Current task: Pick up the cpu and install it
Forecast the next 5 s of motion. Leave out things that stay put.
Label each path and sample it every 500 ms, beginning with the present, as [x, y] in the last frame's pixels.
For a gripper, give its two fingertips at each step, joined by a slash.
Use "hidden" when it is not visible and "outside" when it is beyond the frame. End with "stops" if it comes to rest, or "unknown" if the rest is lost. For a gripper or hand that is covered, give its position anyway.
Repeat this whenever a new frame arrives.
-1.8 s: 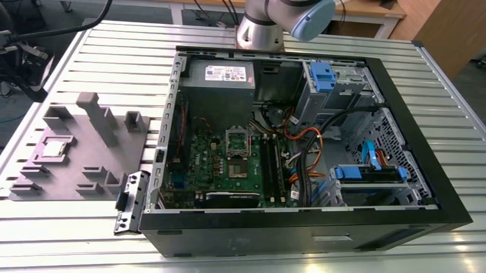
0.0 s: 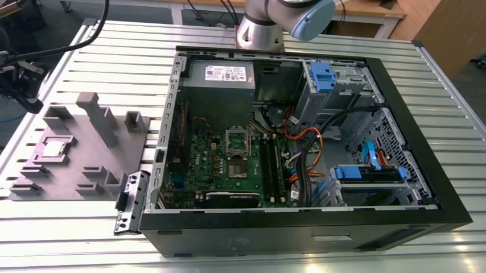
gripper: [41, 117]/[40, 117] [38, 121]/[38, 121] [38, 122]/[38, 122] [38, 123]/[38, 123] [38, 123]/[38, 123] [37, 124]/[37, 124] [37, 126]/[37, 126] [38, 128]/[37, 128] [39, 131]/[39, 131] [42, 135]/[42, 135] [45, 138]/[44, 138]

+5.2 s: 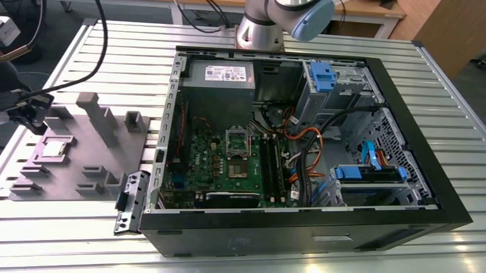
gripper: [46, 139]/[45, 139] [46, 141]/[46, 141] [46, 143]/[46, 143] [49, 146]/[48, 146] [51, 148]/[51, 148] [52, 150]/[52, 150] [54, 152]/[54, 152] stops

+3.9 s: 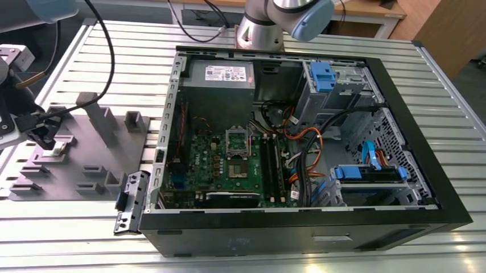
gripper: [55, 154]/[55, 154] [55, 154]/[55, 154] [55, 154]/[55, 154] [59, 154]/[52, 154] [64, 154]/[45, 154] [66, 154]/[43, 154] [67, 154]/[45, 154] stops

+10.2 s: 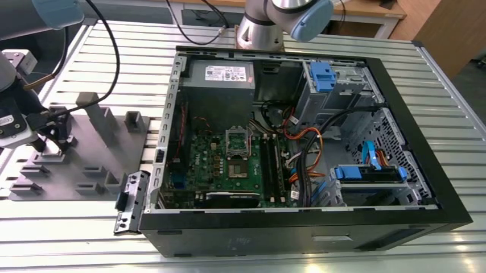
silver square CPU: [53, 148] [52, 147] [50, 145] [49, 143] [46, 140] [41, 135] [35, 130] [29, 124] [22, 118] [16, 113] [14, 111]
gripper: [68, 155]/[48, 156] [67, 154]/[48, 155] [67, 153]/[47, 154] [64, 151]/[44, 152] [61, 148]/[41, 149] [58, 144]/[37, 145] [53, 139]/[31, 140] [46, 132]/[24, 133] [40, 126]/[17, 127] [35, 120]/[11, 121] [34, 120]/[10, 121]

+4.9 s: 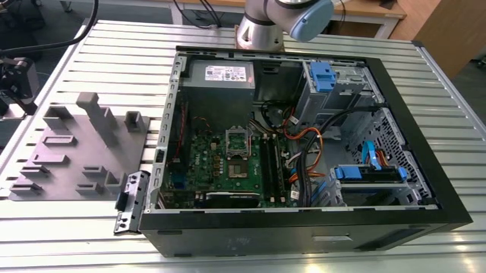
silver square CPU: [14, 111] [14, 111] [13, 110] [11, 108] [6, 102] [2, 97] [0, 94] [1, 93] [3, 93] stops
gripper: [34, 120]/[10, 121] [34, 120]/[10, 121] [33, 119]/[9, 120] [32, 117]/[7, 118] [26, 111]/[1, 112] [19, 104]/outside [18, 103]/outside [18, 102]/outside [21, 103]/outside [26, 103]/outside [27, 103]/[1, 103]

